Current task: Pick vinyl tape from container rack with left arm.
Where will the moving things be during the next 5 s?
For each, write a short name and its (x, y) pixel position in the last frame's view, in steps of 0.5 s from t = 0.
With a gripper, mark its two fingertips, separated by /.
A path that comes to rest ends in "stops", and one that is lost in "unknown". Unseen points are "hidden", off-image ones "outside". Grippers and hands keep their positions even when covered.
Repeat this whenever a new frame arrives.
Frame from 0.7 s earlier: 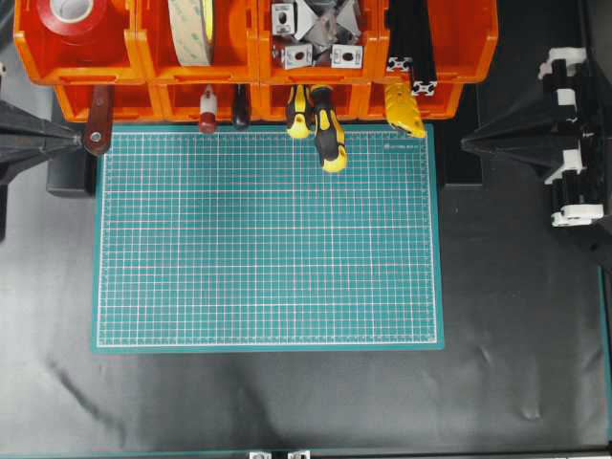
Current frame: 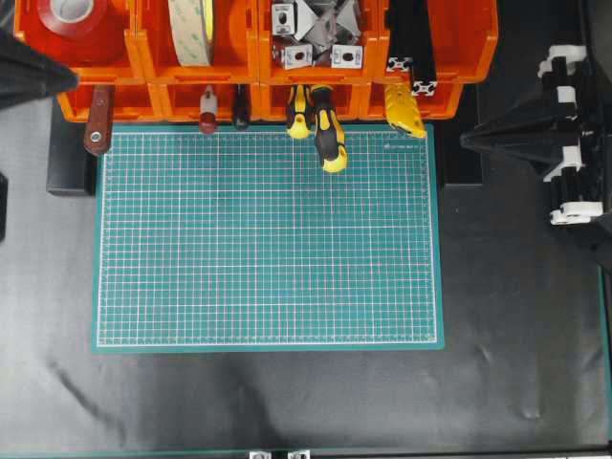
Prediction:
red vinyl tape roll: (72, 9) (72, 9) (72, 9) (72, 8) (72, 6) (73, 5) (159, 164) (210, 210) hidden (255, 253) (255, 253)
robot's left gripper: (81, 75)/(81, 83) (61, 34)/(62, 47) outside/(81, 72) outside/(86, 73) (84, 9)/(85, 65) (87, 5)/(87, 29) (109, 72)/(107, 100) (221, 235)/(215, 258) (257, 267)/(254, 285) (259, 262)/(256, 280) (253, 231)/(245, 297)
robot's right gripper: (473, 143)/(472, 131) (472, 148)/(471, 136) (472, 148)/(471, 136) (472, 150)/(471, 138) (472, 153)/(471, 141) (478, 150)/(476, 138) (479, 154)/(478, 142) (483, 156)/(481, 144) (484, 160)/(483, 148) stops

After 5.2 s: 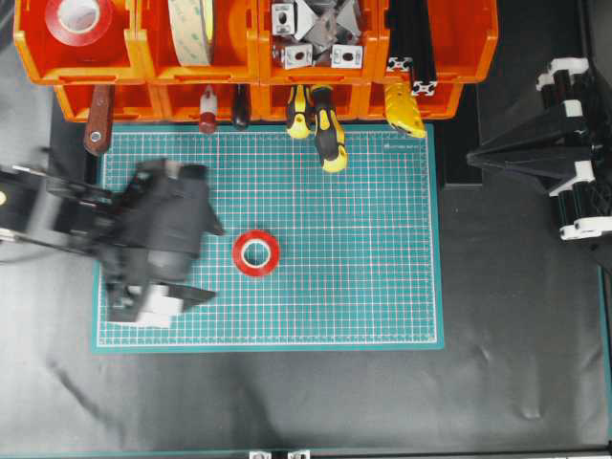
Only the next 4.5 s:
robot's left gripper: (228, 227)/(218, 298) (116, 193)/(96, 273) (11, 153)/outside (1, 122)/outside outside (6, 120)/outside (1, 115)/outside (21, 129)/(3, 204) stops
robot's right gripper: (485, 161)/(483, 149) (477, 168)/(475, 156) (478, 169)/(476, 158) (491, 171)/(489, 160) (500, 172)/(497, 160) (500, 171)/(497, 159) (495, 163)/(493, 152) (496, 166)/(494, 154) (505, 166)/(503, 155) (507, 168)/(505, 156)

